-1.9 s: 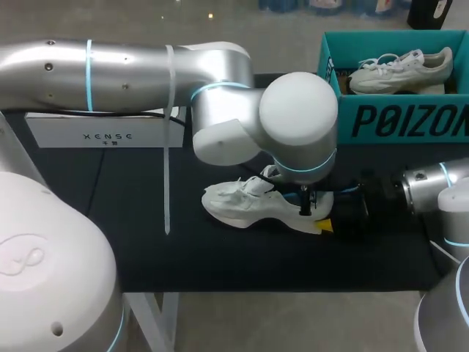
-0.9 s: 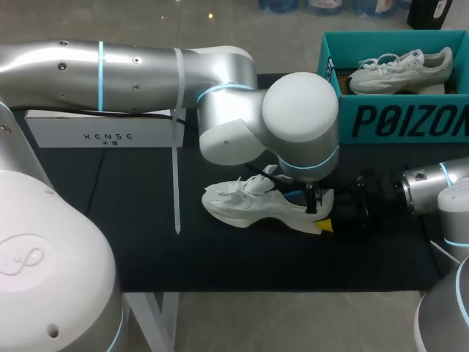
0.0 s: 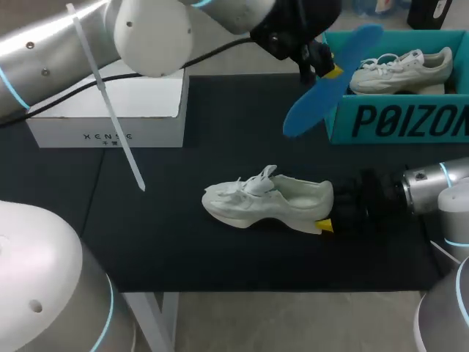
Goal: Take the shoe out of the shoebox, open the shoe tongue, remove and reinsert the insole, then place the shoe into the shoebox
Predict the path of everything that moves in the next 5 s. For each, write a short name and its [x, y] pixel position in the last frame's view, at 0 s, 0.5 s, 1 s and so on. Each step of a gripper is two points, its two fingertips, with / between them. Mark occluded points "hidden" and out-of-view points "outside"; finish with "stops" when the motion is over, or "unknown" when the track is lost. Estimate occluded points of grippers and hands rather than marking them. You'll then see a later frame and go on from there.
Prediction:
blue and black insole: [333, 81] [316, 63] [299, 44] [281, 25] [272, 20] [263, 16] [261, 15] [261, 15] [260, 14] [260, 14] [264, 8]
robot's left gripper: [336, 73]/[337, 74] [317, 66]/[317, 68] [310, 30]/[310, 30] outside outside outside outside outside outside outside outside
robot's right gripper: [316, 226]/[313, 202] [316, 226]/[313, 202] [316, 226]/[313, 202] [316, 226]/[313, 202] [316, 226]/[313, 202] [316, 226]/[313, 202] [330, 225]/[328, 197] [349, 209]/[348, 180] [343, 198]/[342, 168] [352, 196]/[352, 165] [351, 198]/[350, 166]

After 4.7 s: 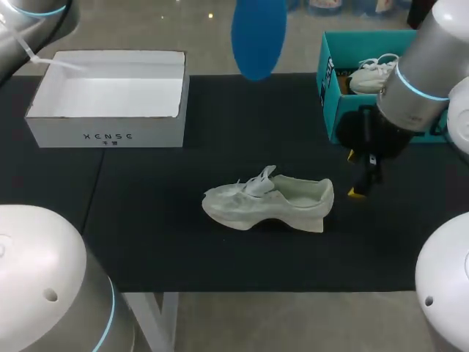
white sneaker: [269, 202] [269, 202] [269, 202] [269, 202] [269, 202] [269, 202] [277, 197] [287, 191] [298, 184] [305, 179] [312, 174]
blue and black insole: [260, 14] [266, 4] [263, 7] stops
robot's right gripper: [353, 197]/[352, 166] [352, 198]/[350, 166] [350, 195]/[350, 163] [317, 186]/[317, 154] [303, 195]/[304, 165] [299, 201]/[299, 180] [299, 189]/[299, 188] [318, 171]/[318, 170] [325, 166]/[325, 164] [334, 158]/[335, 157] [346, 173]/[348, 173]

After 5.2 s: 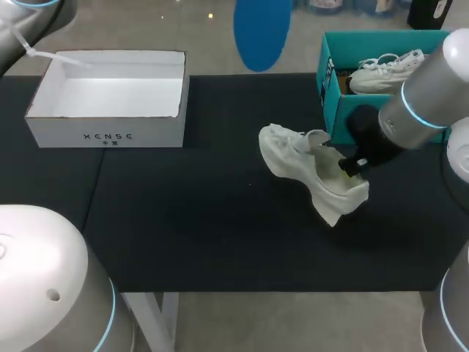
white sneaker: [314, 172] [325, 157] [324, 170] [317, 189] [310, 199] stops
robot's right gripper: [346, 177]/[347, 177] [348, 176]/[350, 176] [345, 201]/[346, 202] [332, 214]/[334, 214] [329, 221]/[331, 222] [316, 193]/[342, 201] [326, 152]/[362, 164] [328, 145]/[364, 161] [329, 131]/[355, 156] [350, 117]/[360, 152] [351, 102]/[348, 141]

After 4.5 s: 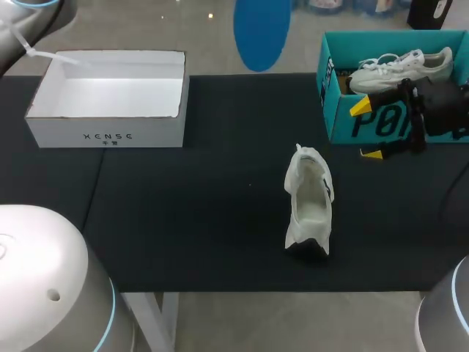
blue and black insole: [263, 7] [263, 7] [263, 7] [263, 7] [263, 7] [264, 9] [262, 37] [272, 50] [286, 57] [290, 76] [287, 101]
robot's left gripper: outside outside outside outside outside outside [252, 23]/[252, 24] [248, 38]/[248, 40] [252, 37]/[252, 38] [288, 74]/[288, 76] [270, 105]/[269, 106]
robot's right gripper: [350, 117]/[360, 152] [351, 102]/[348, 141] [328, 84]/[325, 124] [329, 76]/[325, 117] stops

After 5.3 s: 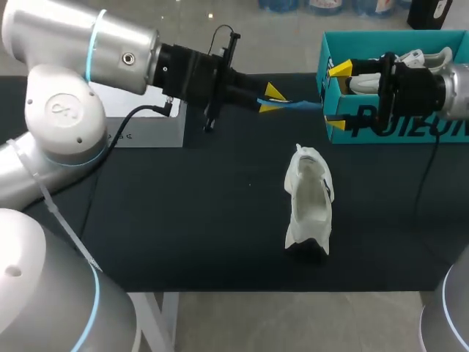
blue and black insole: [292, 104] [306, 103] [321, 102] [326, 105] [323, 111] [322, 114] [320, 124] [321, 138] [322, 148] stops
robot's left gripper: [280, 104]/[279, 105] [313, 99]/[312, 101] [322, 100]/[321, 101] [318, 103]/[317, 105] [314, 110]/[313, 113] [291, 85]/[269, 120] [297, 49]/[257, 85] [315, 47]/[265, 68] [311, 44]/[258, 53] [312, 46]/[259, 48] [325, 31]/[271, 35]
robot's right gripper: [329, 76]/[325, 117] [329, 76]/[325, 117] [329, 76]/[325, 117] [328, 88]/[326, 107] [326, 96]/[326, 99] [327, 96]/[327, 99] [324, 102]/[324, 104] [320, 120]/[320, 122] [323, 126]/[323, 128] stops

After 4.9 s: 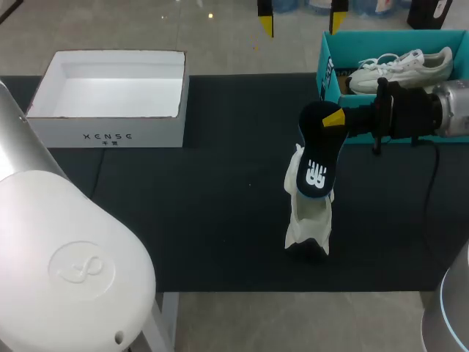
robot's left gripper: [325, 35]/[271, 37] [303, 41]/[249, 56] [266, 67]/[218, 94] [242, 77]/[209, 116] [250, 76]/[228, 123] [258, 83]/[237, 129] [264, 106]/[254, 144] [290, 111]/[282, 147] [306, 115]/[298, 150] [313, 125]/[306, 152] [316, 139]/[316, 141]

